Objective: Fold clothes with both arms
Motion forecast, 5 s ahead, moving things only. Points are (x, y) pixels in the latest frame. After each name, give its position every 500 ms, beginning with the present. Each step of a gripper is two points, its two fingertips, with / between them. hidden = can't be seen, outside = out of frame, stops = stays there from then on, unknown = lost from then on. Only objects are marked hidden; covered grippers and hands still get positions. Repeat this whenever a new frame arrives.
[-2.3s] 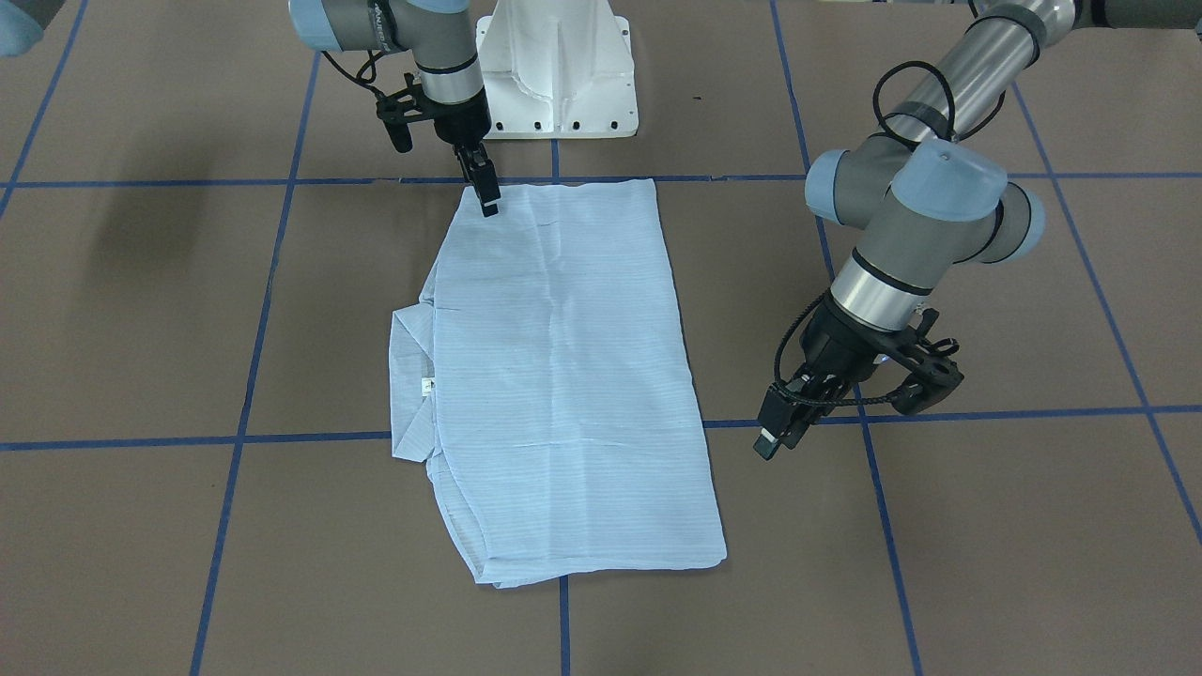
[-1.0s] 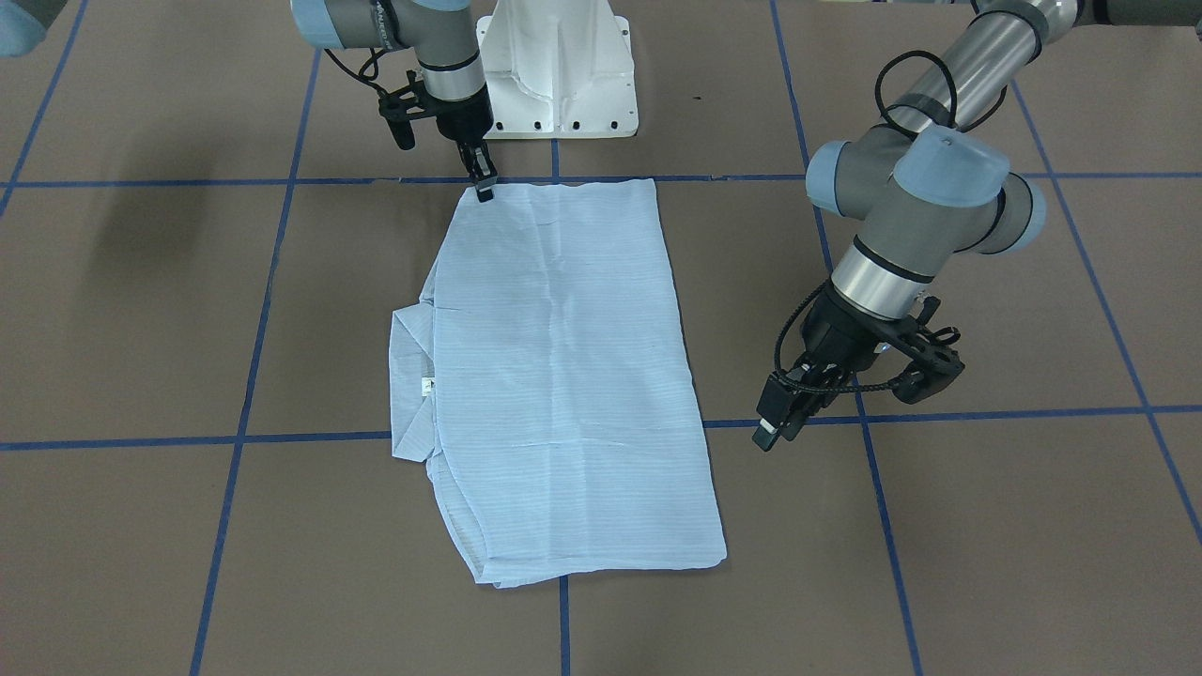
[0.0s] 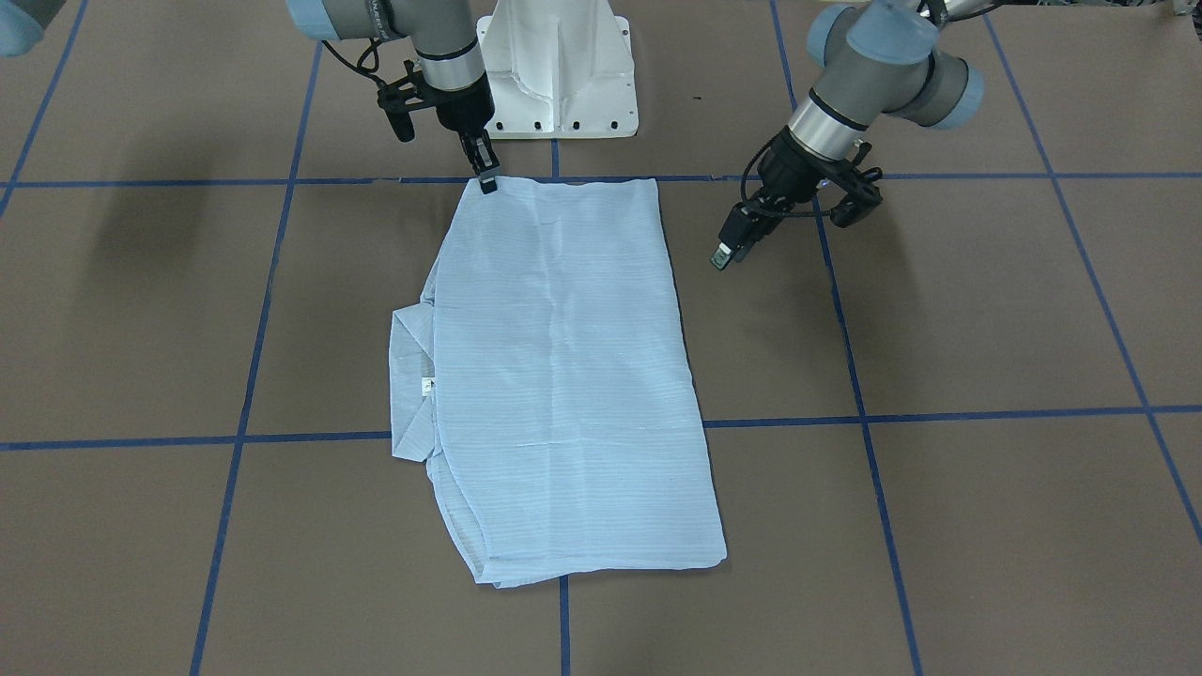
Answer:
light blue shirt: (560, 383) (560, 383) (560, 383) (560, 383) (558, 373) (557, 362) (555, 367) (553, 386) (553, 403) (555, 421) (556, 435)
robot's left gripper: (732, 262)/(716, 269) (682, 206)/(665, 215) (660, 186)/(640, 196) (653, 181)/(634, 190) (641, 188)/(639, 189) (631, 170)/(631, 170) (622, 120)/(622, 120) (639, 235)/(639, 235) (674, 385)/(674, 385) (691, 484)/(691, 484) (700, 507)/(700, 507)
robot's right gripper: (490, 192)/(490, 192) (492, 191)/(492, 191) (492, 191)/(492, 191) (489, 192)/(489, 192) (489, 191)/(489, 191) (487, 180)/(487, 180) (480, 133)/(479, 132) (479, 230)/(479, 229) (494, 373)/(493, 372) (489, 473)/(489, 473) (482, 505)/(481, 504)

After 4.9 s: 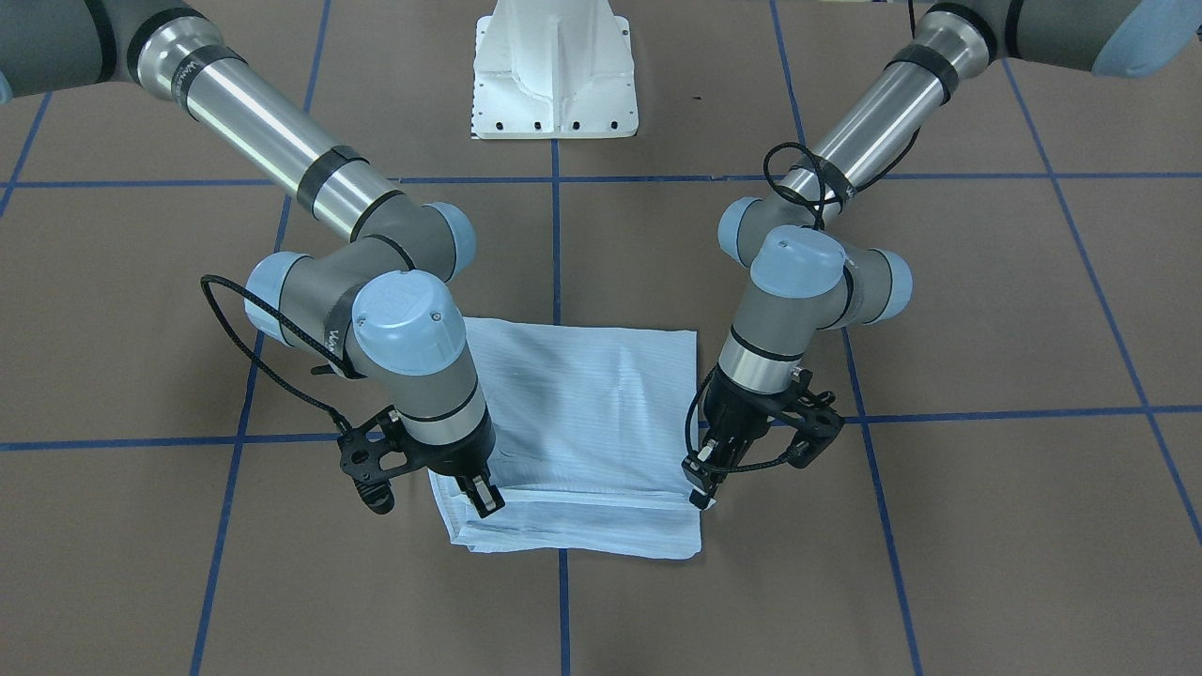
robot's left gripper: (699, 504)/(699, 504) (721, 519)/(707, 529) (777, 525)/(743, 542) (901, 469)/(860, 466) (1116, 448)/(1065, 432) outside outside outside outside outside outside
robot's right gripper: (483, 500)/(483, 500) (490, 530)/(481, 515) (439, 580)/(397, 525) (291, 539)/(225, 502) (93, 451)/(12, 439) outside outside outside outside outside outside

